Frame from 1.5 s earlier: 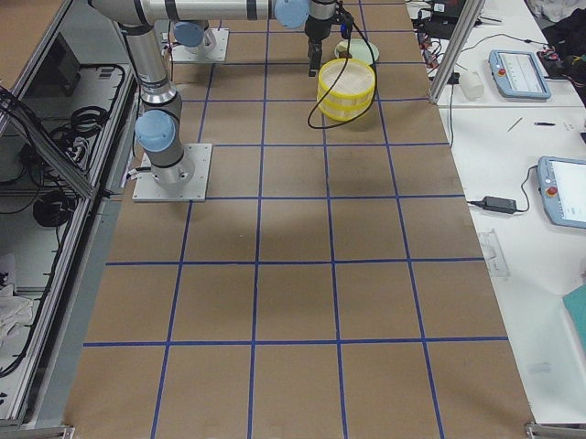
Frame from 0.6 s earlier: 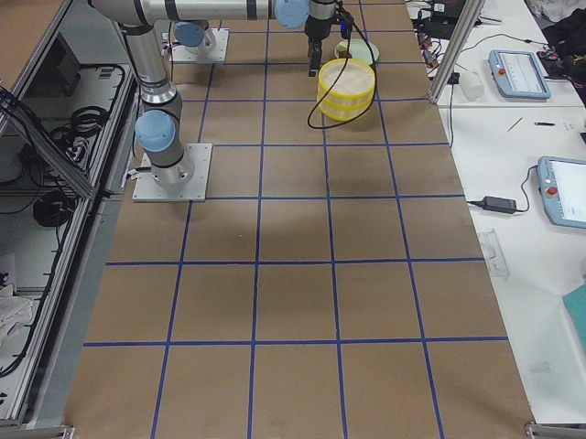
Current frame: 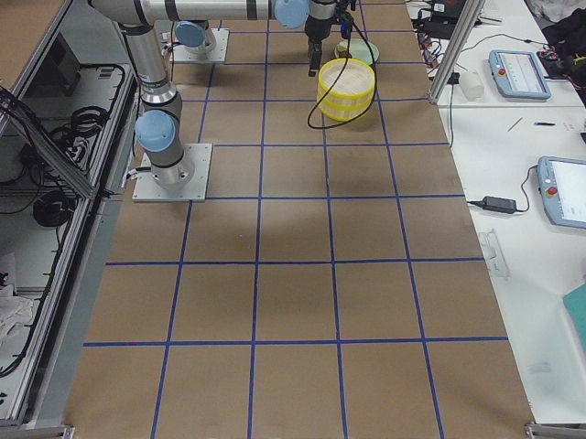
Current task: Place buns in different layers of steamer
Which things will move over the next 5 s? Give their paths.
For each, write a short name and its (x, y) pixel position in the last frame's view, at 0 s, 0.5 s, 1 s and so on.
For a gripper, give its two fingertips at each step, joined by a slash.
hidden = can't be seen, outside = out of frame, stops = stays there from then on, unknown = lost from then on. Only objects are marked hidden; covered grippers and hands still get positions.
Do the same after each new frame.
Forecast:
yellow steamer layer: (346, 83) (346, 83) (346, 83) (346, 83) (346, 85) (346, 88) (347, 95) (348, 106) (349, 119) (350, 132) (350, 118)
robot's left gripper: (353, 16)/(342, 27) (353, 35)/(340, 44) (351, 38)/(339, 46) (349, 42)/(340, 48) (346, 43)/(345, 44) (350, 31)/(349, 31) (352, 27)/(352, 27) (346, 49)/(346, 50) (346, 75)/(345, 75) (348, 78)/(343, 83) (356, 55)/(346, 67)
robot's right gripper: (311, 58)/(312, 76) (318, 59)/(318, 77) (337, 71)/(337, 88) (347, 89)/(345, 105) (346, 96)/(346, 104) (346, 97)/(346, 98) (346, 100)/(346, 102) (355, 132)/(355, 134) (359, 149)/(360, 151) (359, 150)/(359, 152) (358, 139)/(358, 141)

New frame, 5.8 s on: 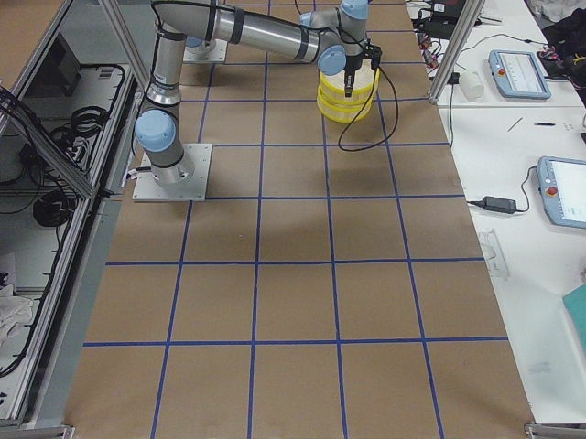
robot's left gripper: (360, 23)/(346, 33) (348, 41)/(335, 48) (348, 47)/(336, 53) (352, 49)/(342, 55) (351, 51)/(340, 57) (348, 54)/(345, 55) (350, 48)/(348, 49) (351, 38)/(350, 38) (350, 28)/(349, 29) (349, 26)/(348, 27) (350, 23)/(349, 24)

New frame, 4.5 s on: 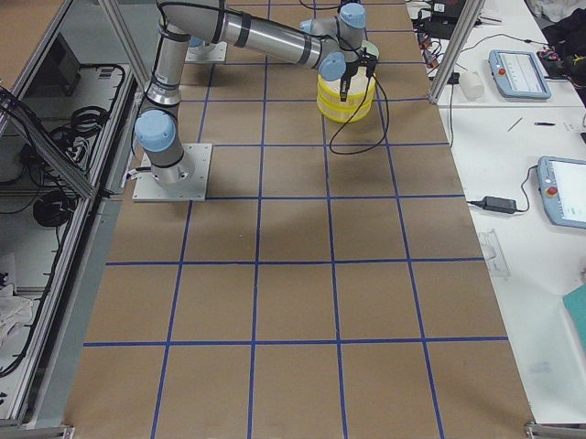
robot's left gripper: (349, 26)/(348, 27) (350, 23)/(349, 24) (350, 20)/(350, 21) (350, 22)/(350, 23) (348, 35)/(348, 35) (348, 45)/(348, 45) (347, 46)/(350, 48) (346, 44)/(351, 47) (349, 35)/(351, 42) (347, 10)/(345, 23) outside/(328, 0)
robot's right gripper: (344, 99)/(343, 101) (344, 99)/(343, 101) (344, 100)/(343, 101) (343, 99)/(343, 101) (343, 97)/(342, 102) (344, 88)/(342, 99) (330, 77)/(328, 92) (321, 67)/(318, 85) (321, 67)/(317, 86) (323, 67)/(319, 85) (318, 63)/(316, 80)

